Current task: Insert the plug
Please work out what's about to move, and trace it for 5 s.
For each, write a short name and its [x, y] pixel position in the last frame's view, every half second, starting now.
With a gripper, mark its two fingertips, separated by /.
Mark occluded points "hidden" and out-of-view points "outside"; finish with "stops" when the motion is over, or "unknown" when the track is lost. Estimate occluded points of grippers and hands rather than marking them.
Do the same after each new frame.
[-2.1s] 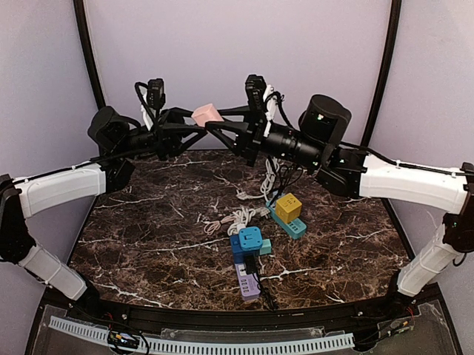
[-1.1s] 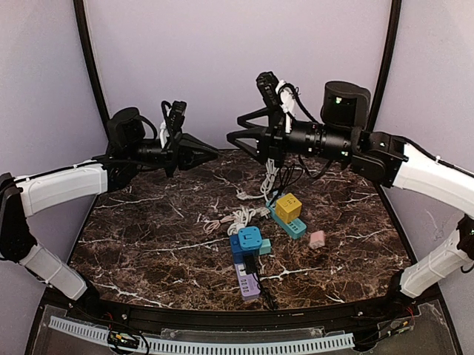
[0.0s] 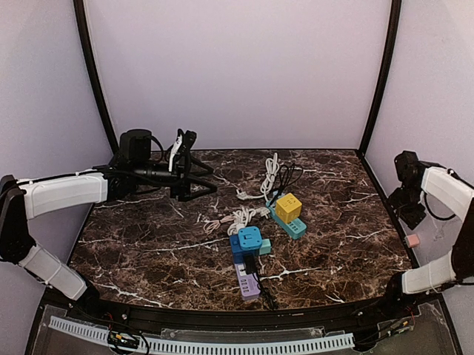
robot's left gripper: [212, 171]/[214, 187] [210, 172]/[213, 189] [211, 164]/[215, 182] [214, 163]/[218, 180] [214, 159]/[218, 176] [214, 158]/[218, 175] [212, 172]/[215, 190] [193, 170]/[196, 188] [189, 184]/[191, 202] stops
robot's right gripper: [394, 209]/[411, 225] [413, 240]/[421, 262] [410, 230]/[421, 249] [410, 229]/[420, 245] [394, 212]/[406, 226] [389, 207]/[406, 217] [376, 223]/[385, 203] [405, 250]/[400, 225] [411, 247]/[403, 225] [412, 246]/[405, 230] [411, 248]/[406, 236]

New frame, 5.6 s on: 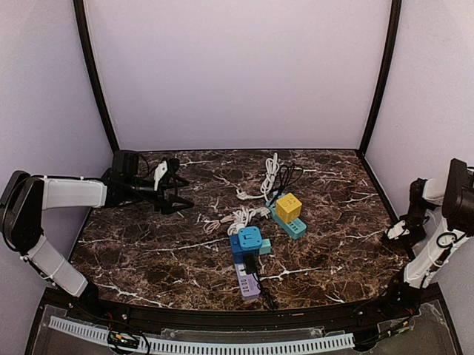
pink plug adapter: hidden hidden hidden [262, 178] [185, 156] [165, 148] [163, 145] [162, 145] [166, 157] [174, 184] [177, 185]
robot's left gripper: [188, 184]/[191, 202] [187, 185]/[190, 204] [183, 174]/[188, 186] [181, 161]/[183, 185] [159, 154]/[173, 187] [155, 138]/[169, 160] [159, 138]/[170, 153] [161, 139]/[166, 147] [163, 153]/[167, 161] [176, 186]/[178, 193] [180, 196]/[181, 203]
robot's right gripper: [410, 246]/[407, 237] [413, 226]/[410, 216] [366, 179]/[365, 165] [249, 186]/[250, 169] [182, 153]/[190, 140] [166, 148]/[176, 138] [166, 145]/[175, 136] [164, 146]/[174, 139] [167, 165]/[185, 145] [186, 191]/[190, 159] [183, 204]/[184, 188]

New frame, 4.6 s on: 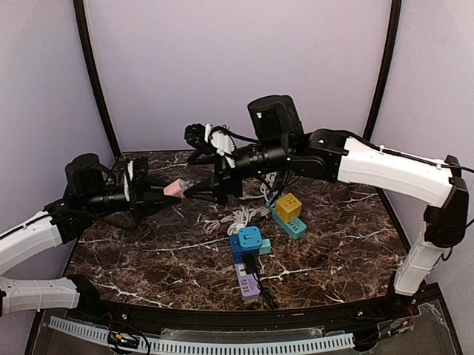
pink plug adapter: [176, 189] [177, 184] [178, 179] [182, 124] [181, 119] [180, 124] [185, 143] [191, 165] [188, 164] [192, 148] [187, 135]
robot's left gripper: [177, 188]/[178, 195] [181, 196]/[181, 203] [177, 179]/[181, 205] [174, 130]/[176, 148] [171, 116]/[171, 130] [174, 121]/[174, 124] [185, 154]/[186, 158] [186, 161]/[186, 165] [185, 158]/[186, 170] [179, 138]/[178, 154] [182, 135]/[179, 151]
robot's right gripper: [185, 195]/[188, 164] [183, 203]/[184, 190] [182, 193]/[184, 183] [187, 129]/[192, 119] [187, 124]/[192, 114] [183, 131]/[187, 121] [199, 154]/[208, 126] [196, 180]/[198, 161] [195, 175]/[197, 163] [196, 159]/[198, 147] [192, 148]/[194, 136]

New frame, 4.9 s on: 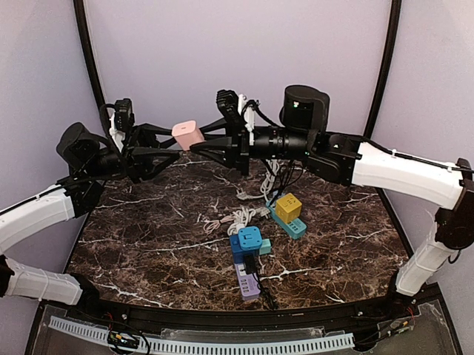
pink plug adapter: [187, 135] [187, 136] [193, 145] [197, 159] [203, 172] [236, 181] [271, 187] [295, 191] [290, 195] stops
robot's left gripper: [181, 135]/[178, 151] [183, 138]/[182, 142] [187, 141]/[187, 146] [193, 167]/[193, 172] [194, 173]/[194, 178] [195, 173]/[198, 195] [214, 217]/[217, 237] [220, 222]/[224, 242] [212, 222]/[221, 241] [206, 222]/[217, 240] [204, 221]/[217, 239]
robot's right gripper: [192, 148]/[194, 136] [191, 149]/[193, 138] [191, 162]/[197, 134] [196, 163]/[201, 134] [197, 181]/[198, 169] [213, 178]/[217, 169] [282, 191]/[289, 186] [293, 192]/[299, 188] [288, 198]/[294, 194] [287, 195]/[293, 191] [288, 195]/[294, 190]

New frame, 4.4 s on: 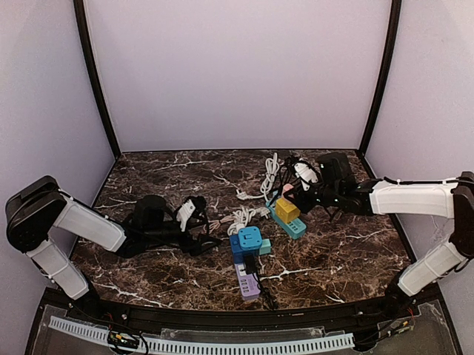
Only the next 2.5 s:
robot's left gripper: [207, 221]/[218, 240] [205, 221]/[217, 239] [204, 221]/[217, 239] [204, 221]/[216, 239] [202, 204]/[216, 222] [143, 179]/[164, 182]
robot's right gripper: [286, 194]/[292, 190] [289, 194]/[295, 190] [289, 195]/[295, 191] [283, 200]/[290, 197] [275, 205]/[301, 194] [325, 152]/[352, 152]

